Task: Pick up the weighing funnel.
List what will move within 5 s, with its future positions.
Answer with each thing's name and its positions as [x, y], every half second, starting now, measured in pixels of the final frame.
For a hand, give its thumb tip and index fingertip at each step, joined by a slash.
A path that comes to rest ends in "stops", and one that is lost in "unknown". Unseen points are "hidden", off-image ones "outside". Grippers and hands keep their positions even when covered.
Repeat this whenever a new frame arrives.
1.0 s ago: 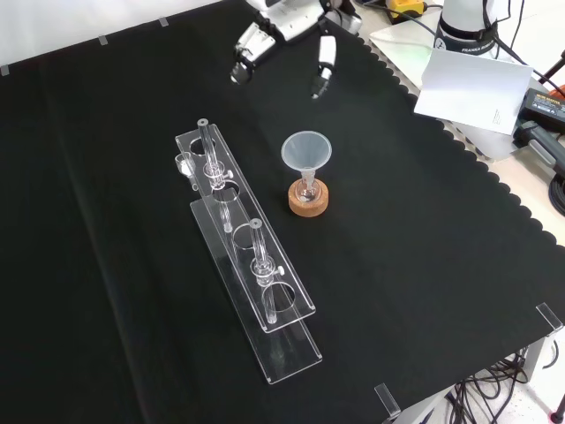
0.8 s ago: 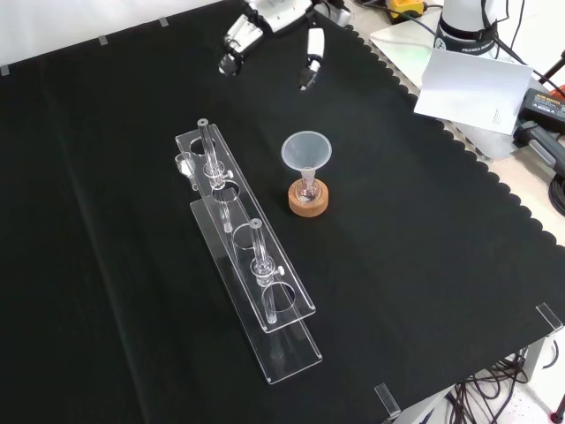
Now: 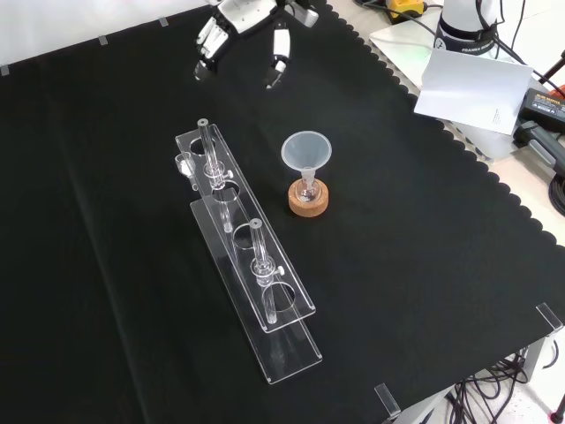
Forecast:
white and black robot hand: [269, 87]/[200, 78] [246, 88]/[182, 81] [224, 110]/[162, 109] [215, 129]/[154, 132] [213, 142]/[155, 147] [210, 149]/[154, 155] [209, 154]/[154, 161] [208, 157]/[155, 165] [207, 159]/[154, 169] [205, 161]/[152, 171] [200, 163]/[168, 170]

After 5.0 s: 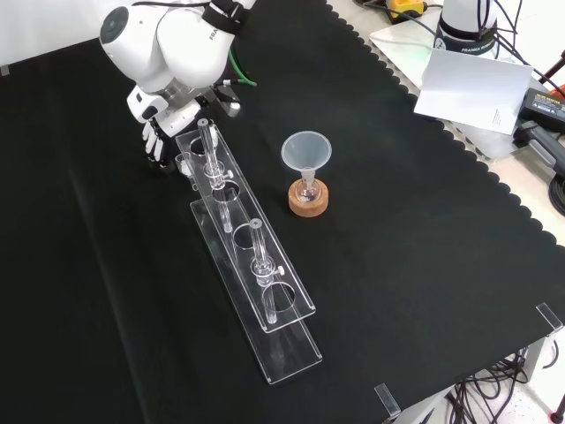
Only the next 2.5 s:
small glass weighing funnel: [186, 168] [186, 168] [186, 166] [184, 157] [187, 145] [196, 131]
white and black robot hand: [200, 163]/[168, 170] [200, 164]/[169, 171] [197, 162]/[174, 167] [195, 152]/[173, 155] [199, 139]/[176, 140] [209, 128]/[185, 127]

